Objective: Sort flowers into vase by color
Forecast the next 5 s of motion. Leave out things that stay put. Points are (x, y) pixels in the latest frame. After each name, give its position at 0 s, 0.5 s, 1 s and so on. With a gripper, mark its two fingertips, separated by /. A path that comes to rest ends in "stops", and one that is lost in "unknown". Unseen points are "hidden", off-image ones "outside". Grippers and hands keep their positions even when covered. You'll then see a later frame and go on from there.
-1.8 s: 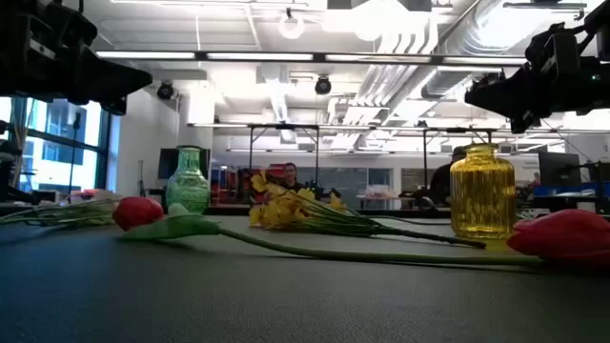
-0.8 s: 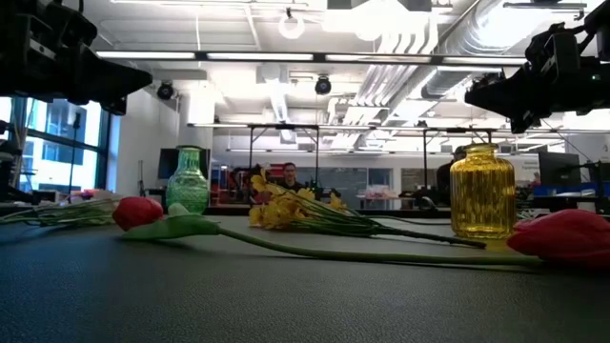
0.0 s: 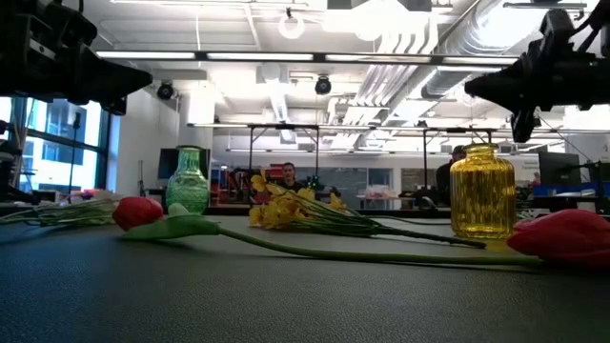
white flower bunch: (530, 213) (530, 213) (530, 213) (530, 213) (530, 213) (530, 213) (509, 212) (488, 211) (476, 140) (464, 70) (454, 15)
right gripper: (465, 86)/(465, 90) (465, 86)/(465, 90) (495, 130)/(498, 131) (529, 177)/(536, 176) (529, 209)/(559, 210) (524, 221)/(555, 222) (527, 222)/(547, 222) (530, 223)/(539, 223) (503, 151)/(509, 153) (476, 79)/(479, 83) (454, 25)/(455, 29)

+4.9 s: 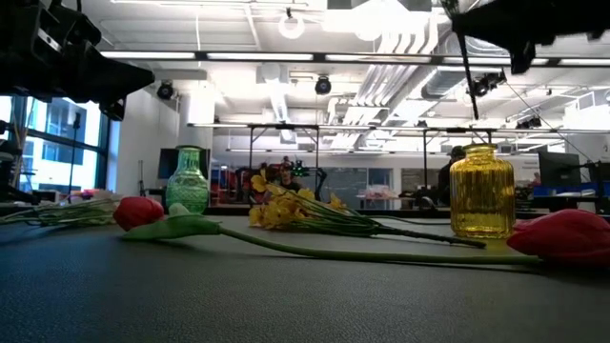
white flower bunch: (454, 14) (454, 18) (454, 22) (449, 36) (440, 56) (430, 71) (420, 71) (422, 67) (418, 64) stops
left gripper: (153, 75)/(153, 79) (154, 72)/(154, 76) (155, 69)/(155, 73) (155, 68)/(155, 71) (155, 68)/(155, 71) (155, 68)/(155, 71) (156, 68)/(156, 72) (157, 70)/(157, 74) (159, 74)/(159, 78) (168, 79)/(169, 81) (181, 84)/(184, 82)
right gripper: (454, 22)/(455, 27) (456, 35)/(457, 40) (458, 49)/(458, 54) (457, 65)/(456, 71) (457, 78)/(454, 90) (458, 88)/(452, 104) (463, 79)/(453, 101) (451, 67)/(442, 85) (453, 40)/(446, 58) (464, 34)/(461, 49) (470, 46)/(473, 54)

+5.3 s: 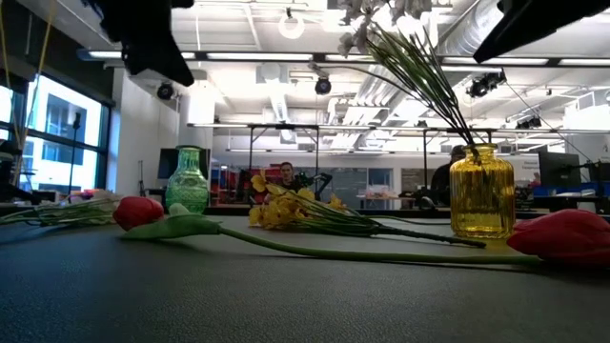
red tulip with green stem: (257, 235) (257, 235) (257, 235) (259, 235) (242, 237) (169, 222) (197, 119) (195, 38) (178, 27) (189, 25) (200, 24)
left gripper: (189, 84)/(193, 81) (162, 135)/(170, 132) (154, 220)/(193, 191) (156, 228)/(201, 206) (163, 232)/(207, 219) (190, 204)/(203, 201) (203, 97)/(211, 93) (197, 13)/(204, 11) (187, 7)/(194, 5) (195, 9)/(202, 7) (203, 11)/(210, 9)
right gripper: (474, 56)/(478, 61) (488, 62)/(496, 66) (487, 60)/(531, 54) (484, 59)/(527, 54) (488, 54)/(533, 51) (514, 37)/(566, 34) (521, 25)/(568, 18) (506, 18)/(515, 17) (502, 13)/(507, 16) (500, 12)/(505, 15) (498, 10)/(502, 14)

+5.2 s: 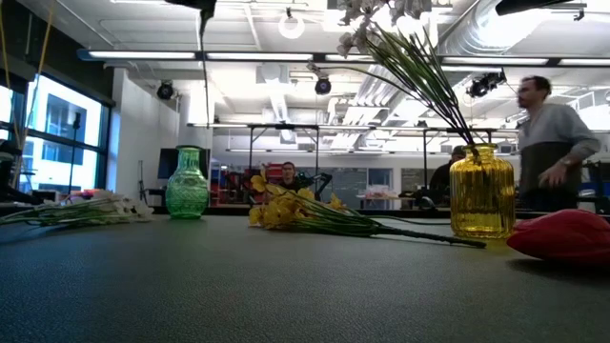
red tulip with green stem: (204, 24) (195, 32) (190, 39) (188, 61) (191, 84) (192, 105) (186, 99) (177, 104) (170, 104) (172, 114) (168, 111)
left gripper: (206, 11)/(213, 10) (197, 18)/(205, 17) (191, 24)/(199, 22) (192, 48)/(200, 46) (191, 62)/(202, 60) (182, 69)/(198, 69) (172, 56)/(189, 57) (176, 59)/(189, 56) (168, 41)/(185, 39) (168, 3)/(176, 6) outside
right gripper: (497, 10)/(501, 13) (496, 8)/(501, 12) (496, 7)/(500, 11) (496, 7)/(499, 10) (496, 7)/(499, 10) (496, 7)/(500, 11) (498, 9)/(502, 13) (501, 11)/(505, 15) (503, 13)/(507, 17) (513, 15)/(517, 19) (558, 18)/(567, 24)

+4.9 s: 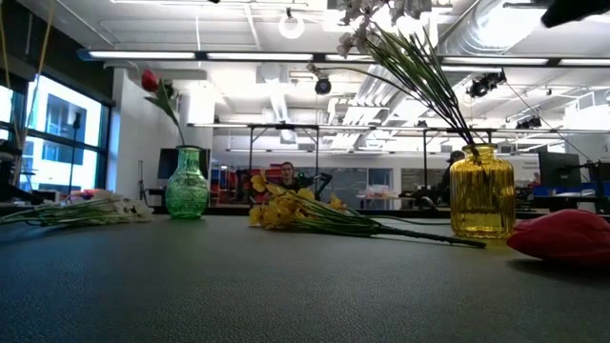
yellow flower bunch: (324, 215) (324, 215) (324, 215) (324, 215) (324, 215) (324, 215) (324, 215) (324, 215) (323, 215) (314, 210) (291, 197)
left gripper: outside (231, 54)/(241, 50) (232, 123)/(234, 120) (241, 152)/(241, 150) (250, 150)/(247, 152) (240, 151)/(237, 155) (231, 152)/(226, 157) (223, 151)/(218, 157) (222, 152)/(218, 158) (221, 152)/(217, 158) (215, 150)/(209, 158)
right gripper: (542, 20)/(549, 25) (588, 14)/(604, 23) outside (481, 66)/(487, 83) (410, 50)/(407, 92) (373, 113)/(383, 135) (336, 176)/(359, 178) (332, 204)/(360, 199) (354, 231)/(377, 225) (359, 233)/(370, 228) (364, 215)/(374, 213)

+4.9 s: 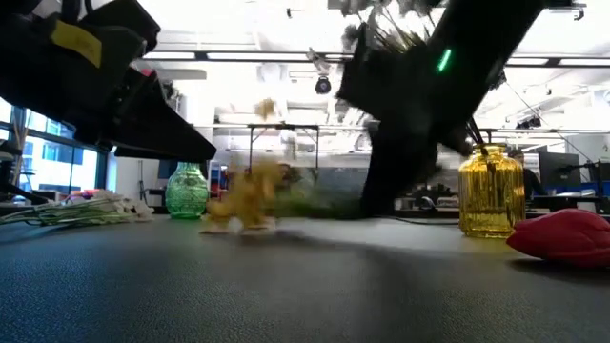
white flower bunch: (421, 63) (421, 63) (421, 63) (421, 63) (421, 63) (421, 63) (421, 63) (421, 63) (421, 63) (422, 74) (427, 82)
yellow flower bunch: (291, 197) hidden (553, 19) (578, 11) (575, 6) (520, 10) (473, 14) (464, 21) (456, 33) (443, 50) (422, 67)
left gripper: (215, 151)/(210, 158) (213, 149)/(207, 157) (218, 143)/(210, 152) (228, 139)/(219, 146) (235, 136)/(223, 146) (244, 123)/(232, 137) (251, 111)/(237, 126) (255, 100)/(242, 118) stops
right gripper: (364, 215)/(374, 213) outside (505, 0)/(515, 4) outside outside outside (464, 19)/(469, 24) (454, 31)/(457, 37) (448, 51)/(453, 57) (441, 71)/(446, 77) (451, 63)/(445, 81)

